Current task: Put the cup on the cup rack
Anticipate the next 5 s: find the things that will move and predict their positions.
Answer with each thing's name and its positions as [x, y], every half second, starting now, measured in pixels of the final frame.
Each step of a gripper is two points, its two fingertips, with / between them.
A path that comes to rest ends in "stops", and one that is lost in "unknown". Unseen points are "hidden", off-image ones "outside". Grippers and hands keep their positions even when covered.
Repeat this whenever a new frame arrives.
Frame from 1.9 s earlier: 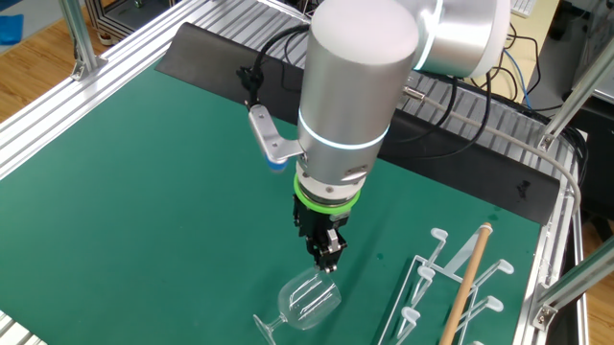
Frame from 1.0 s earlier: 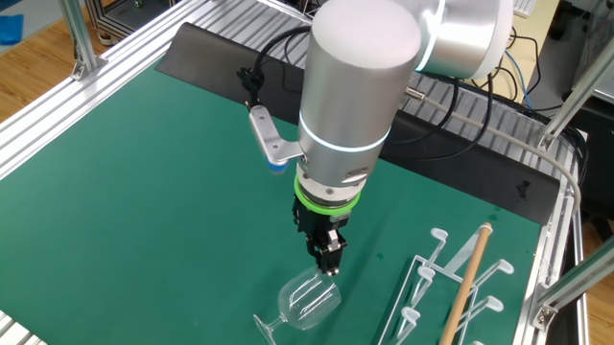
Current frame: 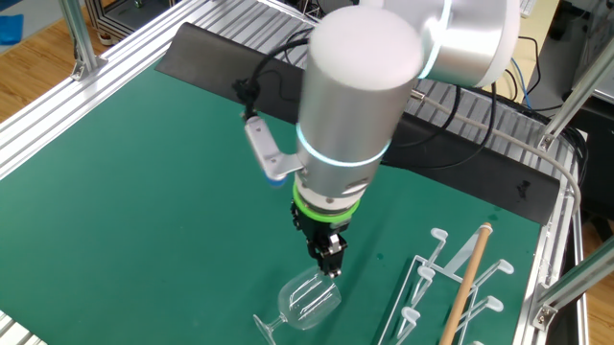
gripper: [324, 269]/[304, 231] [326, 270]/[301, 234] [329, 270]/[299, 228] [328, 275]/[299, 228] [323, 284]/[295, 235] [320, 290]/[295, 240] [317, 301]/[295, 250] [317, 299]/[297, 249] [315, 304]/[296, 254] [311, 310]/[294, 259] [305, 320]/[288, 268]

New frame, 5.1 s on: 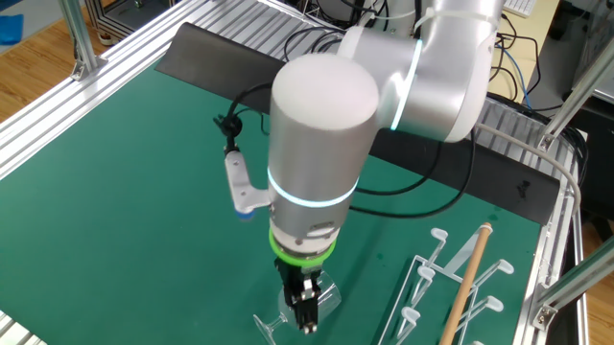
gripper: [305, 321]/[288, 269] [296, 335]/[280, 281] [294, 338]/[276, 285] [292, 332]/[277, 291] [289, 328]/[279, 301] [292, 333]/[277, 290] [293, 334]/[276, 290] [294, 335]/[276, 291] [294, 337]/[276, 294] [293, 343]/[275, 302] outside/[270, 313]

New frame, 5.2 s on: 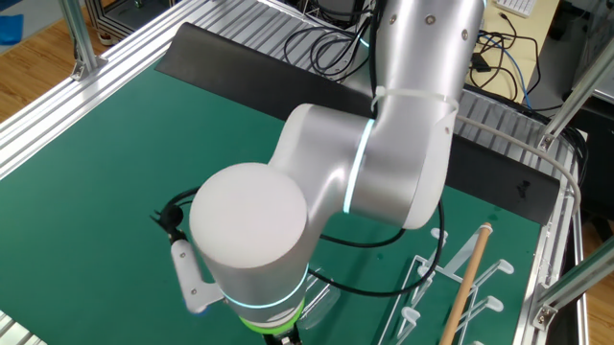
clear wine glass: [303, 306] [304, 308] [305, 309] [304, 308] [310, 316] [312, 317] [316, 311] [320, 305] stops
gripper: outside/[272, 313] outside/[275, 313] outside/[276, 315] [289, 343]/[279, 322] [286, 336]/[282, 327] [285, 332]/[283, 327] [291, 320]/[289, 315] stops

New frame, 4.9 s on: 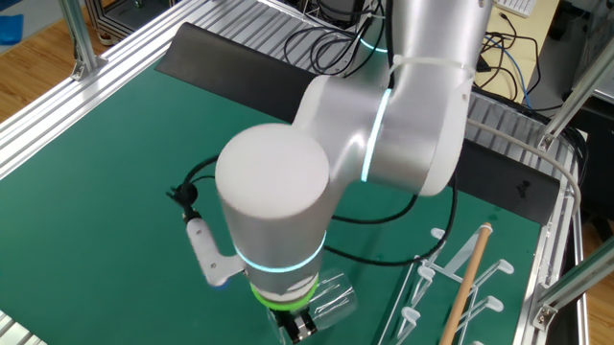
clear wine glass: [318, 304] [319, 303] [322, 300] [331, 293] [339, 284] [346, 275] [348, 276] [348, 278] [349, 281] [349, 282] [351, 277]
gripper: [292, 321]/[289, 317] [293, 319]/[291, 314] [292, 322]/[290, 317] [302, 316]/[300, 312] [309, 312]/[306, 308] [319, 301]/[316, 297] [320, 296]/[317, 291] [319, 298]/[317, 294] [318, 298]/[316, 293] [317, 296]/[315, 290] [316, 289]/[315, 284]

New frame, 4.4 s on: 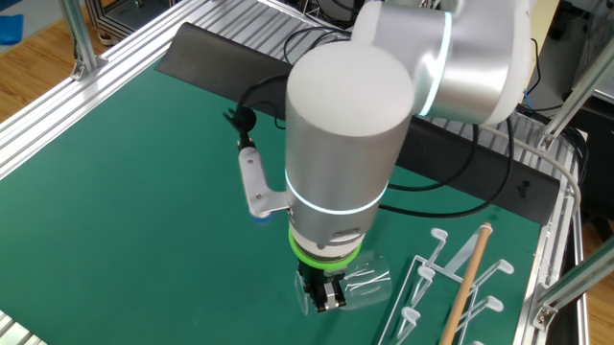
clear wine glass: [349, 283] [350, 278] [352, 273] [356, 270] [366, 266] [378, 261] [386, 265] [397, 273] [398, 273] [401, 275] [405, 279]
gripper: [317, 295]/[315, 290] [316, 289]/[314, 283] [316, 283]/[315, 278] [319, 281]/[318, 275] [329, 271]/[328, 266] [343, 267]/[342, 262] [352, 268]/[351, 263] [361, 273]/[361, 268] [364, 273]/[364, 268] [368, 275]/[368, 271] [371, 277]/[370, 272]

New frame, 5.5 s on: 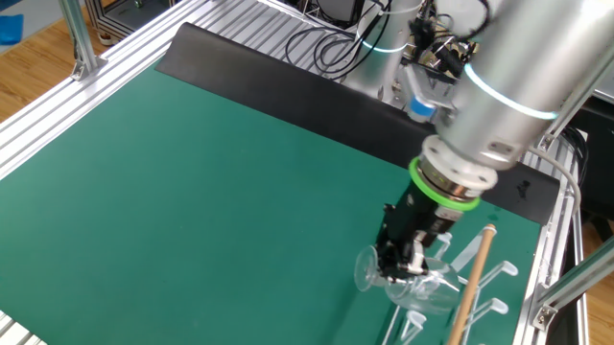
gripper: [382, 282]/[381, 278] [384, 283]/[383, 278] [384, 282]/[382, 277] [384, 284]/[383, 279] [384, 286]/[383, 281] [390, 289]/[388, 284] [394, 293]/[390, 280] [401, 300]/[389, 268] [402, 296]/[389, 263] [406, 289]/[392, 254] [401, 283]/[387, 251]

